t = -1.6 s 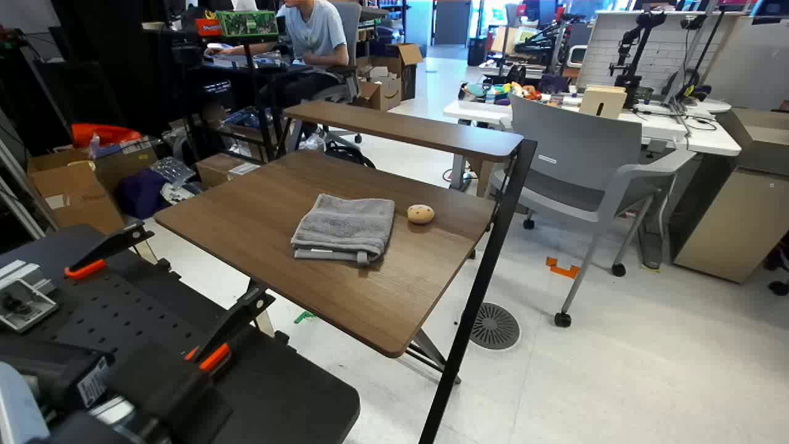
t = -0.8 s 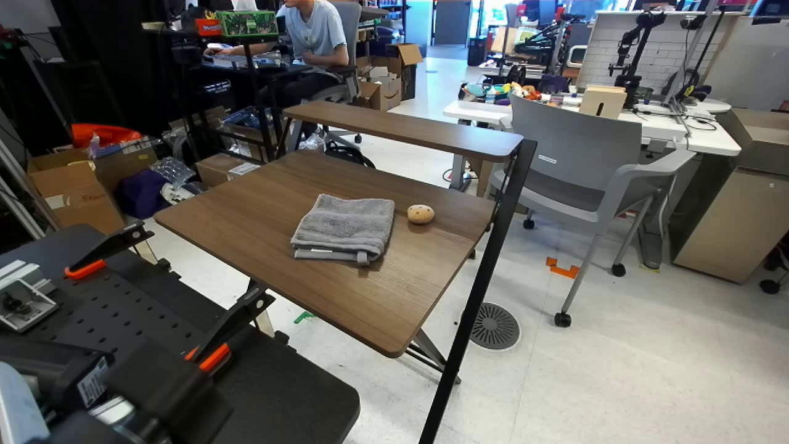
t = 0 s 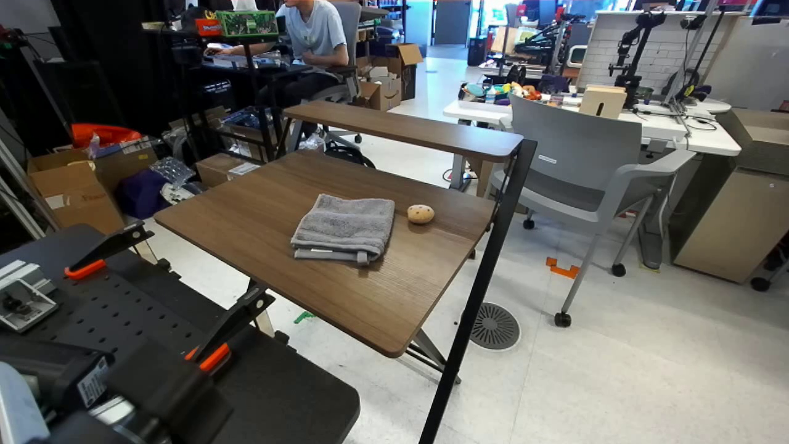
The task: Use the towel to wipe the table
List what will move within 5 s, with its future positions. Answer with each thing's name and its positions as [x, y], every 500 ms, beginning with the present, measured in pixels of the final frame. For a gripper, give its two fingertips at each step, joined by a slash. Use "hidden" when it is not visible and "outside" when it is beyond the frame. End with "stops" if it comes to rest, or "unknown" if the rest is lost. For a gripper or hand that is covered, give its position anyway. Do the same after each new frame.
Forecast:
folded gray towel: [344, 228] [344, 228] [344, 228] [344, 228] [344, 228] [344, 228] [344, 228] [344, 228] [344, 228] [346, 229] [381, 244]
tan spotted toy potato: [420, 213] [420, 213] [420, 213] [420, 213] [420, 213] [420, 213] [420, 213] [420, 213] [420, 213] [422, 214] [441, 216]
gripper: outside outside outside [406, 108]/[362, 73] [426, 141]/[385, 106] [381, 167]/[364, 137] [350, 201]/[344, 171] [355, 205]/[352, 173] [364, 205]/[368, 175] [347, 237]/[355, 209] [379, 264]/[393, 237]

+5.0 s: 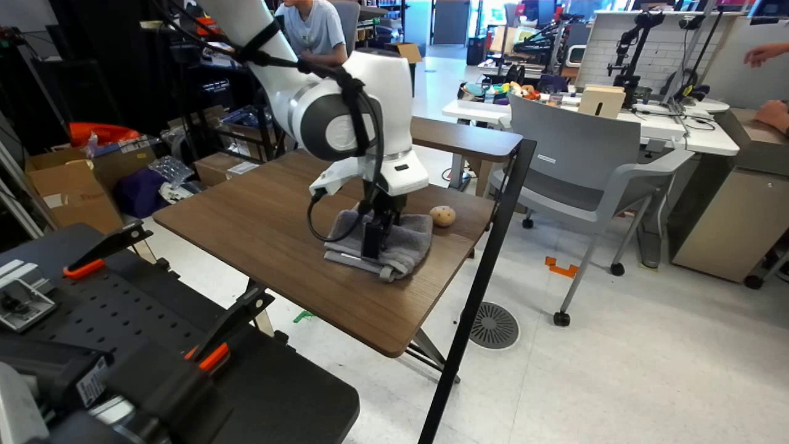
folded gray towel: [381, 244] [395, 254] [382, 253] [331, 233] [307, 224] [307, 224] [307, 224] [306, 224] [337, 223] [367, 213] [357, 195]
gripper: [379, 264]/[393, 237] [424, 283]/[441, 257] [374, 280]/[381, 253] [311, 241]/[312, 218] [353, 203]/[357, 179] [358, 199]/[360, 178] [319, 200]/[319, 181] [291, 245]/[291, 224] [311, 244]/[315, 222] [353, 243]/[365, 222] [311, 196]/[325, 176]

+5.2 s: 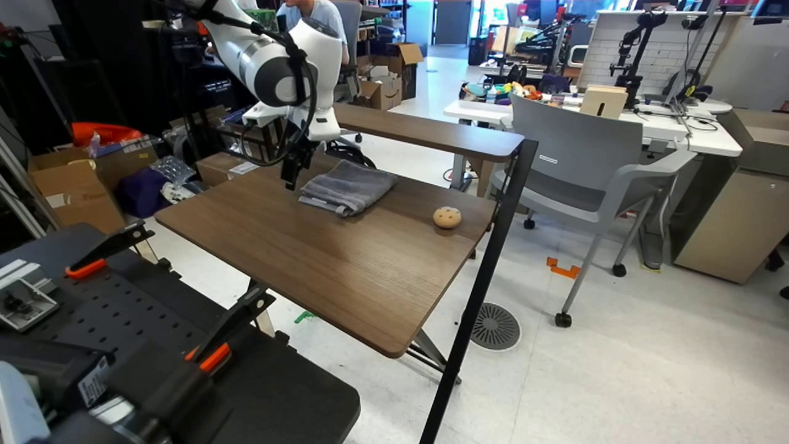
folded gray towel: [348, 187] [348, 187] [348, 187] [346, 190] [331, 192] [305, 194] [278, 196] [275, 182] [291, 179] [252, 189] [277, 211]
gripper: [290, 188]/[304, 169] [300, 177]/[312, 155] [337, 158]/[350, 136] [331, 207]/[347, 187] [330, 213]/[345, 194] [306, 216]/[321, 201] [263, 219]/[276, 208] [263, 204]/[277, 191] [278, 203]/[294, 189] [250, 212]/[258, 198] [231, 237]/[235, 227]

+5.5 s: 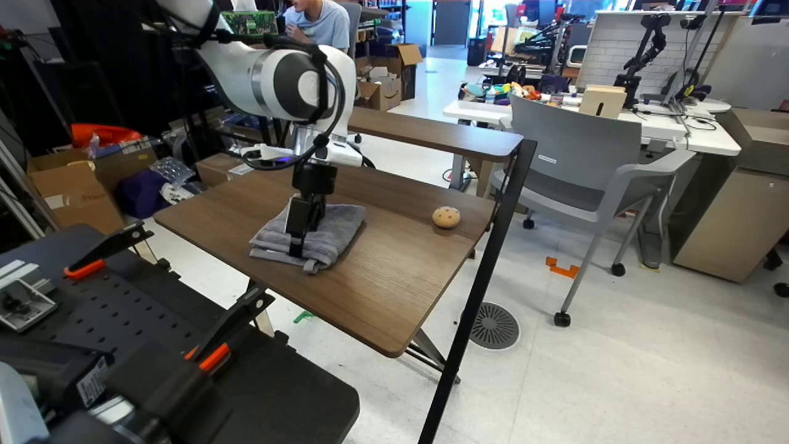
folded gray towel: [308, 234] [338, 244] [364, 251] [367, 239] [369, 229] [369, 229] [369, 229] [367, 229] [370, 228] stops
gripper: [296, 255]/[309, 244] [323, 264]/[349, 256] [329, 263]/[360, 257] [342, 225]/[371, 207] [377, 190]/[409, 161] [399, 193]/[431, 163] [418, 209]/[450, 176] [424, 227]/[454, 196] [425, 217]/[452, 187] [435, 220]/[464, 193] [438, 232]/[459, 213]

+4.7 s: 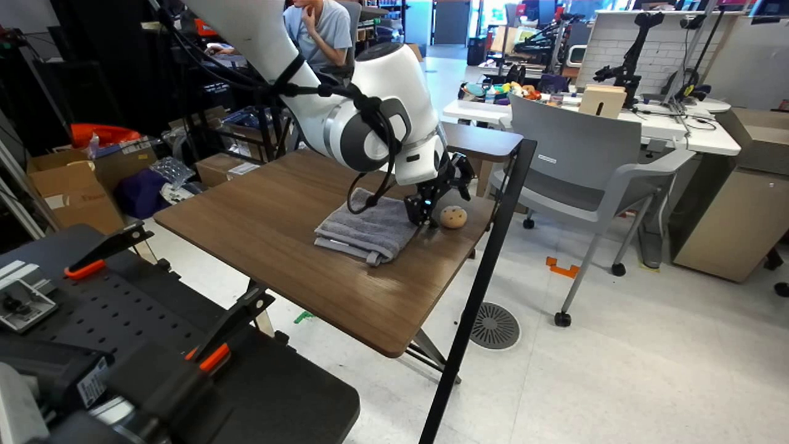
gripper: [435, 227]/[464, 201] [442, 229]/[458, 215] [434, 201]/[434, 200] [409, 182]/[422, 168] [430, 200]/[461, 170] [423, 221]/[456, 193] [422, 234]/[455, 208] [433, 221]/[466, 195] [438, 237]/[473, 213] [437, 238]/[472, 215] [442, 236]/[462, 223]

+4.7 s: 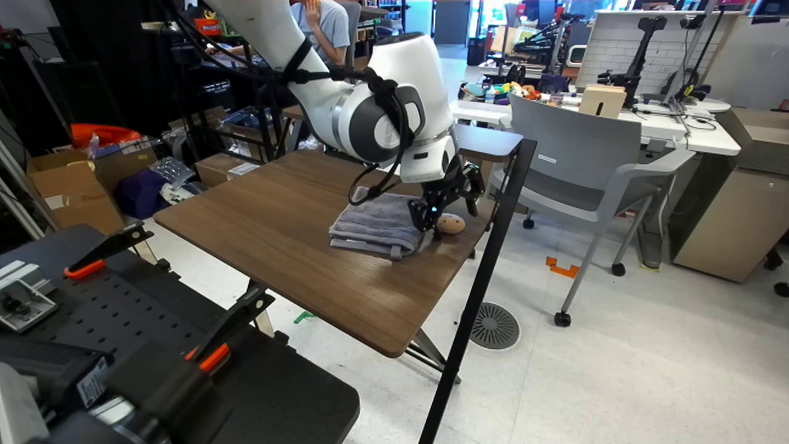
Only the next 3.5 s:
tan spotted toy potato: [450, 223] [441, 211] [433, 199] [368, 196] [304, 193] [260, 194] [258, 202] [258, 202]
gripper: [438, 238]/[471, 216] [444, 233]/[458, 225] [435, 209]/[438, 207] [352, 153]/[354, 150] [277, 181]/[279, 178] [261, 207]/[267, 198] [263, 193]/[275, 168] [264, 150]/[278, 120]

